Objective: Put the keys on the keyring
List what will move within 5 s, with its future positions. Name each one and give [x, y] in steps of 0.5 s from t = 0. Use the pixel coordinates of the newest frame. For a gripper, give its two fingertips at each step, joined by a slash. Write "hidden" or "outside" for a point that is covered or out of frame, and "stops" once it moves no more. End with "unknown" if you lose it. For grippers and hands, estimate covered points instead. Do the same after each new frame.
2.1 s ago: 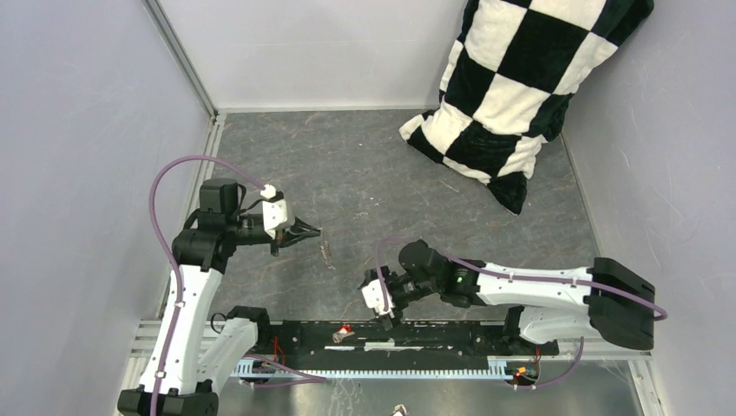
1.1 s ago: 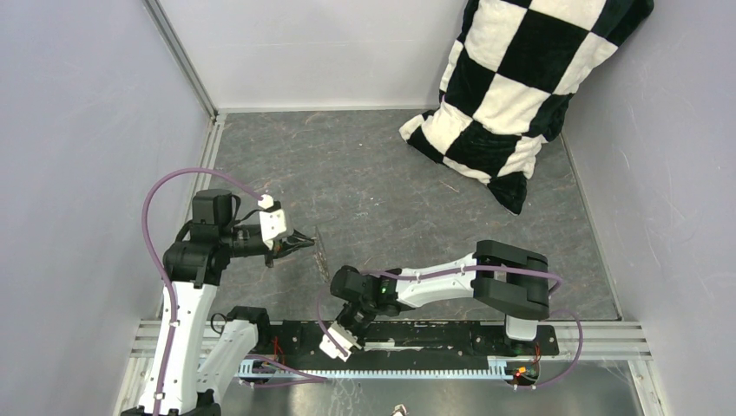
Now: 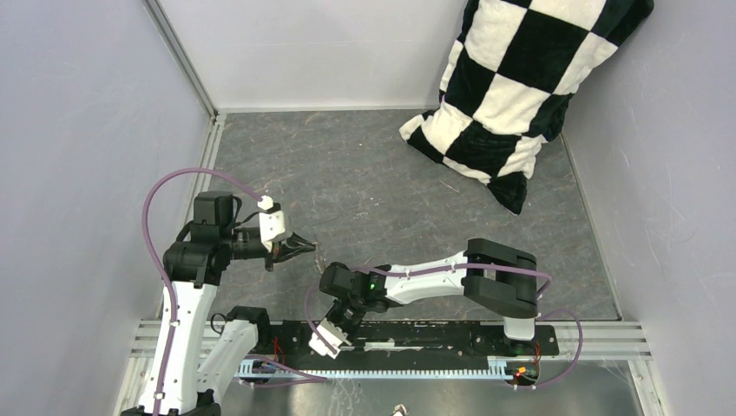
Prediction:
robot's right gripper: [331, 337]/[329, 336] [329, 333]/[329, 333] [346, 297]/[346, 297] [367, 277]/[367, 277] [363, 278]/[362, 269] [368, 245]/[381, 212] [384, 277]/[384, 251] [371, 286]/[365, 270] [366, 283]/[362, 272] [367, 279]/[365, 273] [366, 276]/[366, 275]

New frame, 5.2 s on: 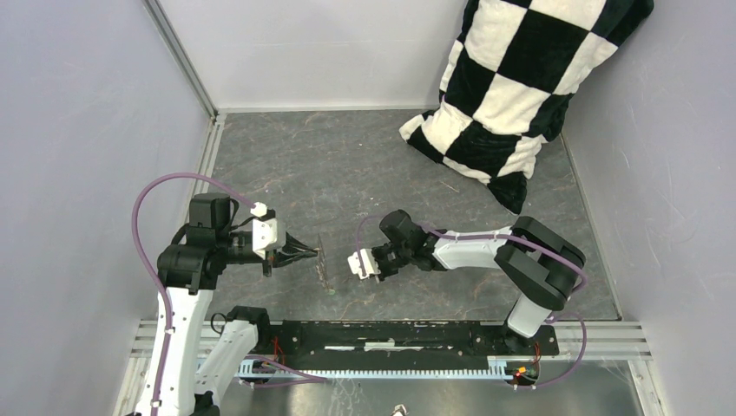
large metal keyring with green tag: [322, 262] [323, 264] [324, 263] [322, 262] [323, 264] [323, 265] [324, 265] [324, 263] [323, 266] [328, 278] [332, 280]
red-headed key: hidden hidden hidden hidden hidden hidden hidden hidden [370, 256] [363, 253] [355, 262]
robot's left gripper: [317, 252]/[317, 252] [317, 253]/[317, 253] [318, 253]/[318, 253] [318, 254]/[318, 254] [318, 254]/[318, 254] [318, 254]/[318, 254] [318, 254]/[318, 254] [318, 255]/[318, 255] [319, 256]/[319, 256] [323, 269]/[323, 269] [326, 272]/[326, 272]
robot's right gripper: [364, 272]/[364, 272] [363, 270]/[363, 269] [365, 270]/[364, 267] [362, 266]/[362, 266] [364, 267]/[363, 264] [365, 266]/[363, 262] [368, 265]/[367, 260] [369, 261]/[369, 261] [370, 257]/[370, 257] [367, 246]/[367, 246] [357, 265]/[357, 265]

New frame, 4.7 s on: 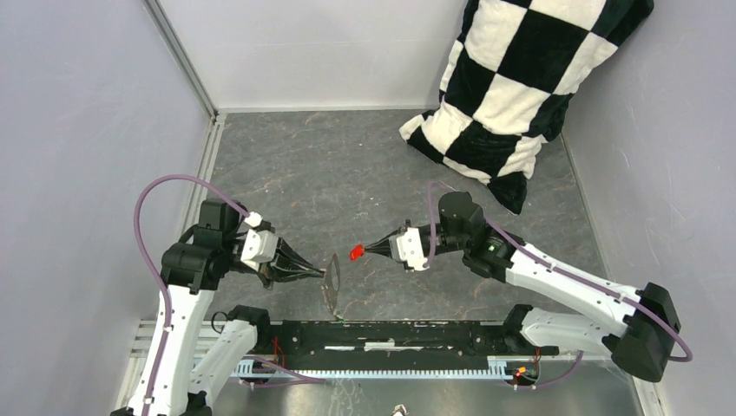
red-headed key: [359, 252] [353, 268] [337, 272] stops
robot's right gripper: [364, 250]/[364, 250] [354, 269]/[354, 269] [340, 271]/[340, 271] [340, 280]/[340, 280] stops

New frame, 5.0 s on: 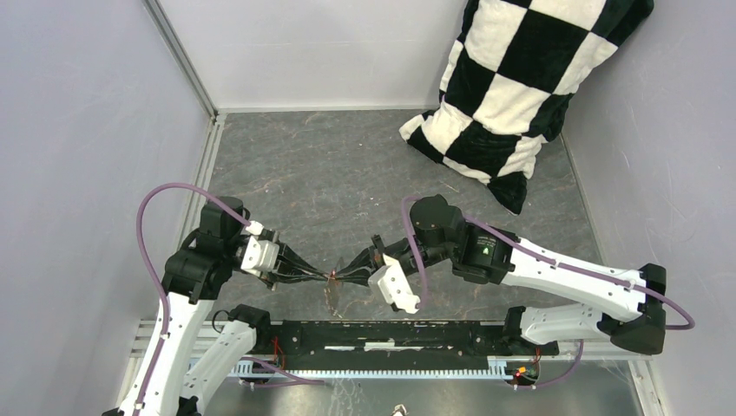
large metal keyring with green tag: [332, 288] [330, 291] [330, 292] [330, 293] [330, 292] [331, 291] [331, 290] [332, 283] [333, 264] stops
red-headed key: [333, 275] [331, 270] [328, 269] [328, 273] [330, 272] [332, 271] [335, 269] [335, 261] [330, 244] stops
robot's left gripper: [328, 277]/[328, 277] [328, 276]/[328, 276] [328, 278]/[328, 278] [327, 279]/[327, 279] [327, 279]/[327, 279] [327, 277]/[327, 277] [327, 278]/[327, 278] [328, 271]/[328, 271] [329, 252]/[329, 252] stops
robot's right gripper: [335, 279]/[335, 279] [330, 277]/[330, 277] [325, 274]/[325, 274] [320, 267]/[320, 267] [316, 267]/[315, 265] [320, 267]/[316, 258] [321, 255]/[315, 243] [339, 237]/[334, 213] [335, 256]/[330, 231] [329, 251]/[326, 234] [328, 247]/[326, 240]

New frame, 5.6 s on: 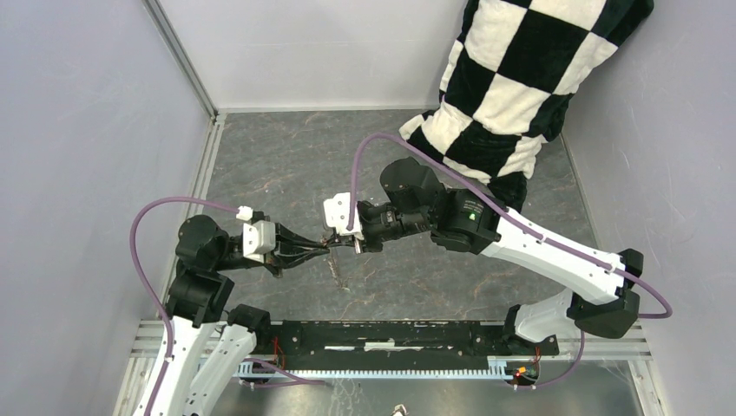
large metal keyring with green tag: [333, 262] [335, 273] [337, 283] [338, 290] [339, 293] [338, 283] [336, 281] [337, 278] [347, 282] [346, 271] [341, 266]
red-headed key: [327, 242] [327, 257] [328, 271] [329, 280] [329, 282] [329, 264] [324, 256] [330, 270] [336, 267] [335, 256] [332, 254]
robot's left gripper: [330, 247]/[330, 248] [322, 242]/[324, 258] [330, 246]/[327, 269] [329, 277]/[325, 290] [327, 278]/[327, 278] [325, 279]/[325, 279] [322, 275]/[322, 275] [323, 250]/[322, 269] [326, 250]/[325, 266] [329, 236]/[329, 254] [329, 238]/[329, 249]
robot's right gripper: [327, 242]/[327, 242] [337, 250]/[337, 250] [334, 276]/[334, 276] [330, 281]/[330, 281] [330, 282]/[330, 282] [332, 269]/[332, 269] [330, 261]/[330, 261] [331, 262]/[331, 262] [338, 258]/[338, 258] [339, 244]/[339, 244] [334, 246]/[334, 246]

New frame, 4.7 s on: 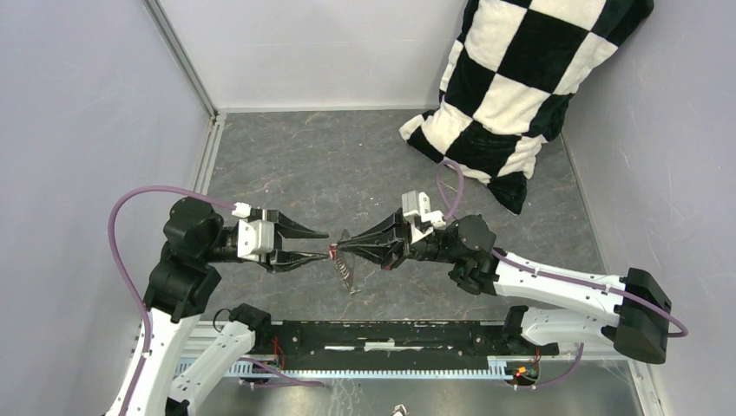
large metal keyring with green tag: [345, 264] [337, 270] [331, 269] stops
robot's right gripper: [337, 244]/[337, 244] [332, 246]/[332, 246] [330, 244]/[330, 244] [332, 239]/[332, 219] [335, 254]/[333, 243] [333, 249]/[330, 237] [327, 242]/[326, 238] [328, 241]/[327, 237] [337, 237]/[335, 228] [334, 244]/[332, 233] [330, 243]/[329, 237]

